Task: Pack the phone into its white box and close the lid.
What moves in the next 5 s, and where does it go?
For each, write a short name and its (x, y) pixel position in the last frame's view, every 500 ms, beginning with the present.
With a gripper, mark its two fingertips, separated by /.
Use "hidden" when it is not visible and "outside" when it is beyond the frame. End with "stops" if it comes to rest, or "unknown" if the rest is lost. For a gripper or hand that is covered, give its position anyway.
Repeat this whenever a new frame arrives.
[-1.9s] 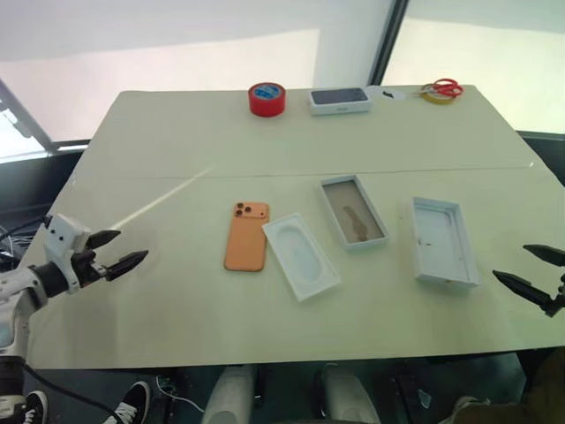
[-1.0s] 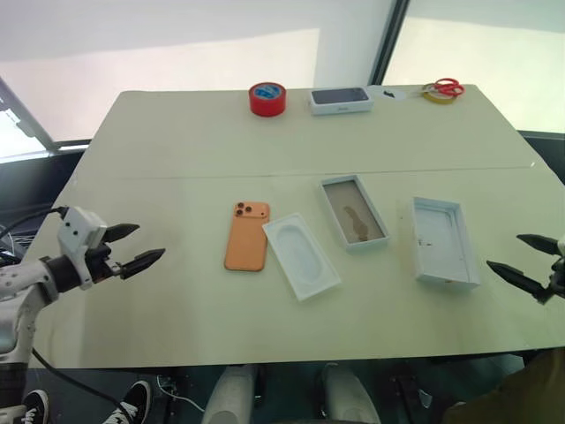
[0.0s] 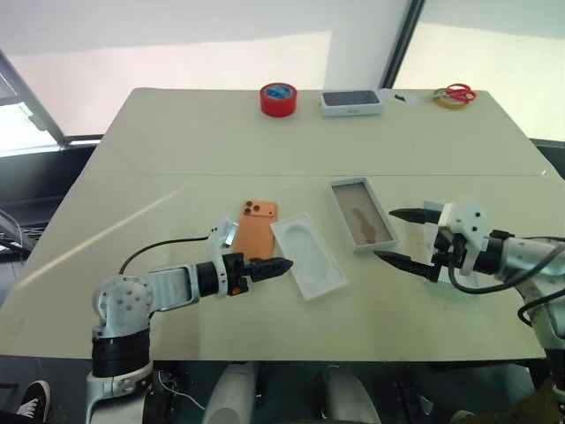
white insert tray: (308, 256) (311, 255) (312, 255) (316, 255) (319, 254) (317, 254) (321, 254) (308, 225) (296, 205) (297, 186) (309, 195)
white box base with brown interior: (363, 215) (363, 215) (363, 215) (363, 215) (363, 215) (363, 215) (363, 215) (363, 215) (369, 217) (341, 223) (330, 234)
left gripper: (288, 261)/(293, 263) (295, 259)/(300, 257) (295, 262)/(299, 260) (289, 254)/(293, 252) (290, 250)/(295, 249) (308, 255)/(313, 254) (304, 255)/(308, 253) (291, 228)/(294, 225) (278, 210)/(281, 207) (278, 192)/(280, 189) (289, 199)/(292, 196)
right gripper: (388, 212)/(373, 252) (387, 211)/(371, 250) (387, 210)/(371, 248) (388, 211)/(371, 249) (385, 210)/(369, 249) (386, 208)/(368, 246) (386, 207)/(367, 245) (370, 221)/(361, 260) (364, 241)/(361, 253) (330, 255)/(327, 260) (328, 246)/(326, 273)

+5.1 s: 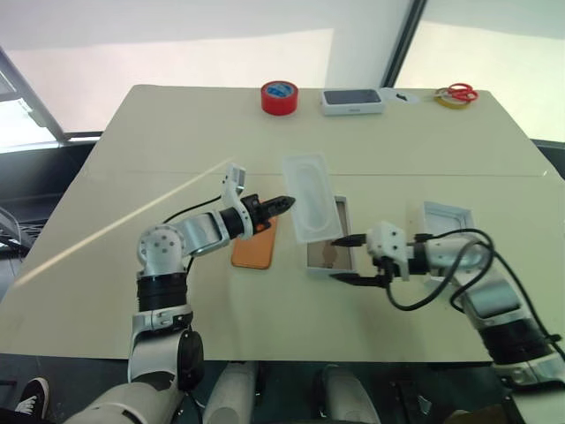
white insert tray: (312, 199) (332, 221) (327, 234) (325, 235) (326, 235) (323, 234) stops
left gripper: (292, 201)/(295, 199) (314, 219)/(317, 218) (307, 218)/(314, 217) (273, 194)/(288, 202) (230, 210)/(243, 228) (226, 223)/(234, 232) (221, 237)/(226, 237) (232, 238)/(240, 235) (240, 235)/(249, 232) (249, 233)/(259, 230) (257, 238)/(268, 235)
right gripper: (330, 243)/(328, 276) (384, 226)/(375, 254) (381, 224)/(372, 249) (343, 216)/(338, 228) (312, 230)/(312, 233) (292, 230)/(292, 234) (272, 230)/(272, 234) (267, 231)/(267, 236) (273, 230)/(273, 234) stops

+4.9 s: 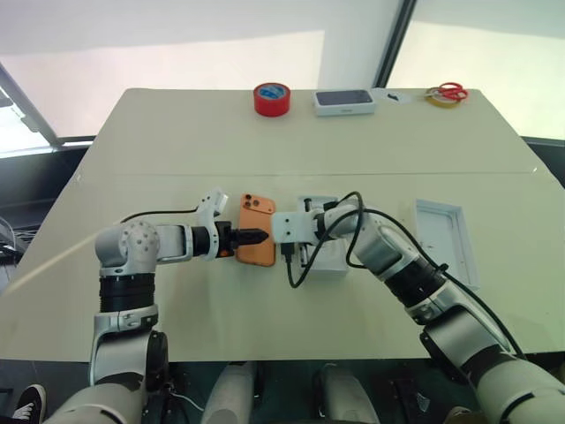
orange phone: (257, 230) (255, 230) (251, 227) (248, 223) (250, 215) (259, 173) (277, 209) (292, 219) (289, 222) (301, 224) (350, 233)
white insert tray: (322, 233) (319, 233) (317, 232) (317, 232) (320, 234) (292, 221) (293, 221) (291, 222) (289, 223) (302, 224) (350, 234)
white box base with brown interior: (322, 236) (319, 236) (317, 235) (317, 235) (320, 236) (292, 224) (293, 224) (291, 225) (290, 225) (303, 227) (351, 236)
left gripper: (258, 238)/(269, 235) (256, 238)/(261, 236) (252, 235)/(255, 232) (250, 231)/(254, 229) (253, 224)/(256, 222) (261, 184)/(265, 181) (278, 217)/(282, 215) (299, 216)/(306, 213) (266, 217)/(272, 213) (268, 226)/(270, 224) (321, 232)/(323, 233)
right gripper: (275, 231)/(275, 235) (273, 231)/(273, 235) (269, 207)/(265, 220) (307, 249)/(308, 279) (316, 267)/(317, 278) (288, 252)/(287, 257) (324, 231)/(322, 270) (339, 208)/(334, 246) (329, 211)/(323, 240) (335, 226)/(334, 229) (378, 239)/(378, 243)

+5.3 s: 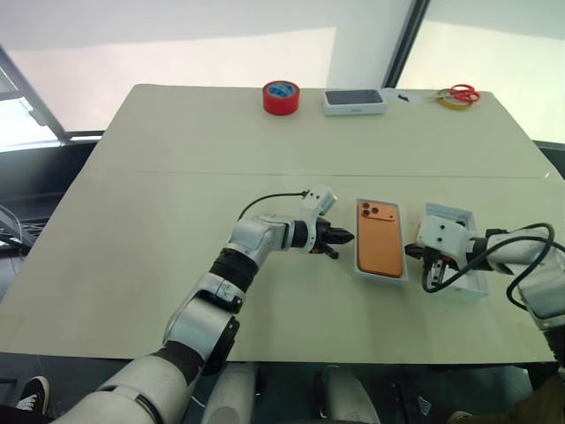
orange phone: (379, 238) (379, 238) (379, 239) (377, 238) (370, 234) (368, 233) (368, 233) (368, 233) (371, 234) (375, 234) (378, 235)
white insert tray: (380, 239) (380, 239) (380, 240) (377, 239) (370, 235) (368, 234) (368, 234) (368, 234) (371, 235) hidden hidden
white box base with brown interior: (380, 241) (380, 241) (380, 241) (377, 241) (371, 238) (369, 237) (369, 237) (369, 237) (372, 238) (376, 238) (379, 239)
white box lid with orange phone picture: (454, 249) (463, 250) (475, 253) (473, 252) (464, 247) (458, 237) (415, 207) (333, 187) (337, 229) (358, 231) (369, 237)
left gripper: (353, 235)/(355, 238) (335, 234)/(338, 236) (292, 213)/(299, 229) (260, 201)/(269, 240) (255, 210)/(260, 253) (257, 217)/(261, 246) (262, 218)/(264, 226) (277, 212)/(277, 214) (308, 221)/(309, 223) (346, 226)/(347, 229) (338, 237)/(338, 239)
right gripper: (404, 247)/(404, 251) (415, 251)/(415, 254) (433, 251)/(429, 251) (433, 247)/(426, 243) (433, 259)/(428, 255) (429, 248)/(426, 246) (393, 219)/(389, 216) (325, 199)/(321, 196) (334, 230)/(330, 227) (382, 220)/(375, 214) (410, 218)/(407, 214)

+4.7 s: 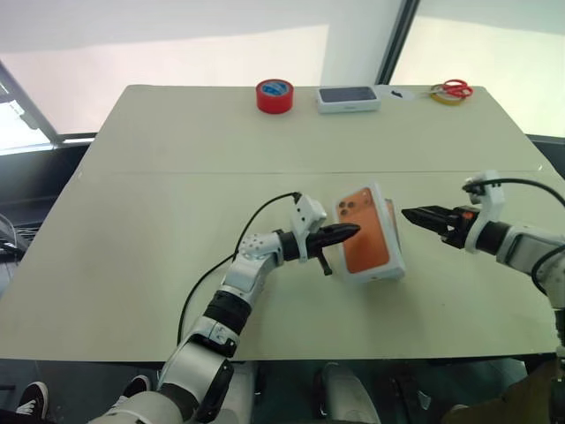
white box base with brown interior: (377, 238) (380, 239) (386, 242) (388, 241) (388, 241) (388, 241) (389, 241) (389, 242) (389, 242) (389, 242) hidden
white box lid with orange phone picture: (367, 233) (371, 239) (383, 239) (394, 231) (393, 231) (389, 235) (392, 234) (391, 235) (390, 236) stops
left gripper: (359, 226)/(360, 229) (323, 244)/(324, 246) (351, 235)/(352, 238) (361, 221)/(362, 223) (360, 220)/(361, 223) (359, 221)/(360, 223) (359, 223)/(360, 225) (361, 221)/(362, 223) (363, 218)/(364, 221) (372, 225)/(373, 227) (374, 225)/(375, 228)
right gripper: (409, 217)/(401, 210) (411, 219)/(411, 216) (403, 225)/(402, 223) (413, 227)/(412, 223) (413, 230)/(412, 226) (411, 241)/(411, 238) (412, 230)/(411, 226) (418, 218)/(417, 214) (423, 205)/(422, 202) (413, 213)/(412, 209) (396, 220)/(395, 217)

